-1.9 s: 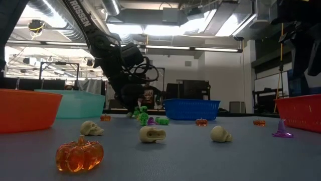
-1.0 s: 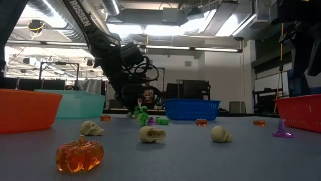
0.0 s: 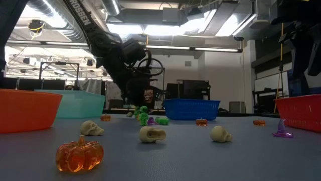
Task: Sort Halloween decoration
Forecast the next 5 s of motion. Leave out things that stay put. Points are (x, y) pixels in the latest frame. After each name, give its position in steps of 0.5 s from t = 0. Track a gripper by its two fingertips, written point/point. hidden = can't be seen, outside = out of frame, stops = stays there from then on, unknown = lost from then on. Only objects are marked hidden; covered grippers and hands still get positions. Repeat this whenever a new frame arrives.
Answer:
robot's left gripper: (149, 112)/(149, 112) (155, 87)/(155, 87) (172, 75)/(172, 75) (175, 78)/(176, 77) (173, 77)/(176, 75) (166, 72)/(169, 71) (148, 83)/(148, 83) (136, 97)/(134, 97) (132, 114)/(130, 116) (131, 117)/(129, 118) (130, 118)/(129, 118)
robot's right gripper: (317, 69)/(300, 72) (317, 69)/(300, 72) (317, 69)/(300, 72) (317, 69)/(300, 71) (316, 68)/(299, 71) (287, 65)/(277, 65) (275, 57)/(267, 59) stops

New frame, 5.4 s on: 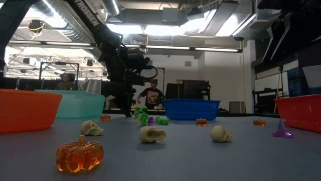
robot's left gripper: (130, 118)/(129, 118) (132, 108)/(131, 108) (121, 90)/(121, 90) (83, 85)/(83, 85) (84, 85)/(84, 85) (122, 81)/(124, 80) (144, 77)/(147, 76) (141, 100)/(144, 101) (138, 111)/(142, 113) stops
robot's right gripper: (275, 56)/(267, 59) (283, 57)/(273, 61) (283, 57)/(273, 61) (283, 57)/(273, 61) (283, 57)/(273, 61) (283, 57)/(273, 61) (283, 57)/(273, 61) (283, 56)/(272, 61) (281, 54)/(271, 59) stops

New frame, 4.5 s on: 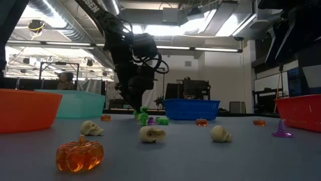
green toy skeleton: (137, 113) (136, 113) (138, 109) (150, 92) hidden hidden hidden hidden hidden hidden hidden
robot's left gripper: (138, 112)/(141, 113) (139, 112)/(140, 113) (140, 110)/(141, 111) (149, 95)/(150, 95) (189, 51)/(189, 49) (206, 1)/outside outside outside stops
robot's right gripper: (281, 54)/(271, 59) (281, 54)/(271, 59) (281, 55)/(271, 59) (263, 50)/(257, 53) (233, 28)/(235, 31) (218, 1)/(222, 2) outside outside outside outside outside

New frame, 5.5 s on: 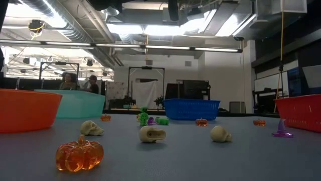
green toy skeleton: hidden hidden hidden (225, 8) (273, 45) hidden hidden hidden hidden hidden hidden
robot's left gripper: outside outside outside outside (200, 29)/(203, 15) (196, 37)/(199, 24) (195, 34)/(197, 20) (196, 32)/(197, 17) (167, 35)/(157, 22) (117, 69)/(101, 63) (107, 111)/(90, 112)
robot's right gripper: outside outside outside outside (274, 49)/(270, 51) outside outside outside/(320, 73) outside/(320, 73) outside/(319, 72) outside/(318, 72)

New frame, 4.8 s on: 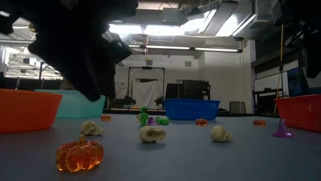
robot's left gripper: (111, 99)/(94, 98) (98, 129)/(77, 132) (95, 134)/(77, 137) (91, 134)/(84, 135) (91, 132)/(86, 133) (125, 67)/(123, 65) (101, 52)/(100, 51) (84, 65)/(84, 65) (83, 67)/(84, 67) (83, 68)/(84, 68) (111, 59)/(113, 55)

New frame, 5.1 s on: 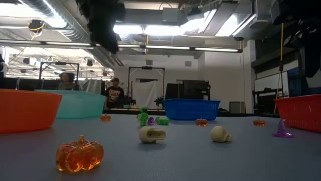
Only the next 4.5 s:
robot's left gripper: (117, 55)/(119, 51) (149, 55)/(150, 50) (148, 100)/(147, 101) (144, 115)/(143, 116) (144, 115)/(143, 116) (143, 120)/(142, 122) stops
robot's right gripper: outside/(315, 71) outside/(315, 71) (317, 65)/(303, 70) stops

